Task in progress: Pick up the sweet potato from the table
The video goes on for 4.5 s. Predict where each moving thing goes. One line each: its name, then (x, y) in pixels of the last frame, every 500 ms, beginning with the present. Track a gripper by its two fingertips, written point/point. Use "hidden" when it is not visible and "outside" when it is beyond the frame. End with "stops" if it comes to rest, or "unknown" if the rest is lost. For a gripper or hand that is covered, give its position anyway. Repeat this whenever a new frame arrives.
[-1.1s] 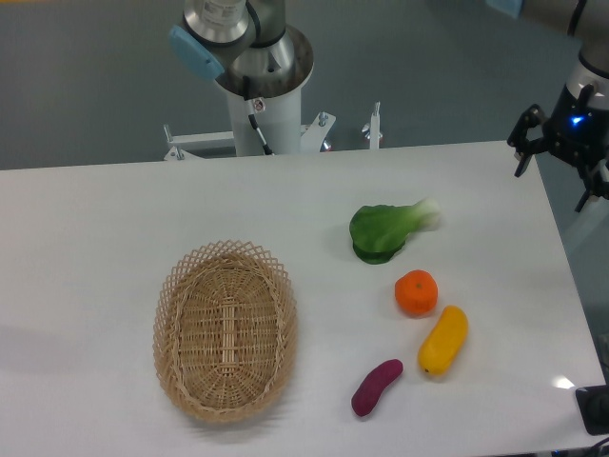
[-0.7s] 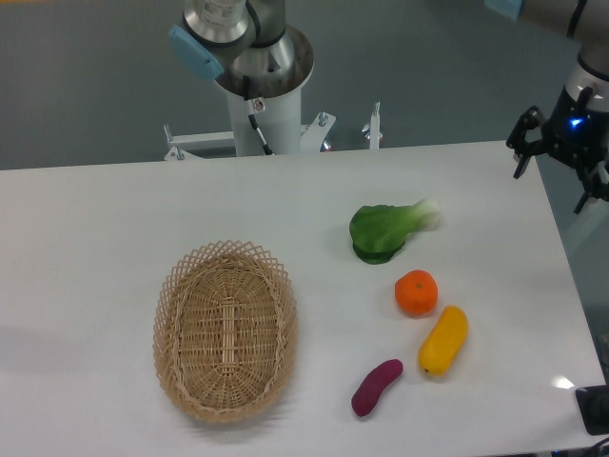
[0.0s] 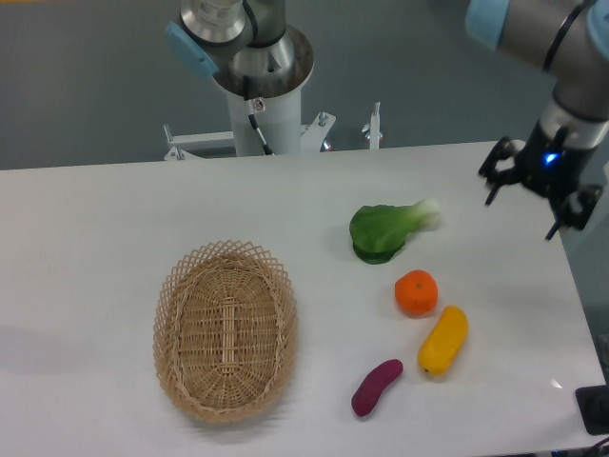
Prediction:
purple sweet potato: (377, 387) (377, 387) (377, 387) (377, 387) (382, 385) (392, 381) (402, 378) (444, 330) (494, 266) (516, 242)
gripper: (549, 232)/(493, 201) (493, 308)/(437, 280) (431, 380)/(379, 353) (395, 395)/(347, 368) (393, 401)/(347, 376) (382, 395)/(366, 386) (397, 393)/(379, 383) (450, 343)/(429, 332) (503, 272)/(483, 260) (523, 248)/(503, 236)

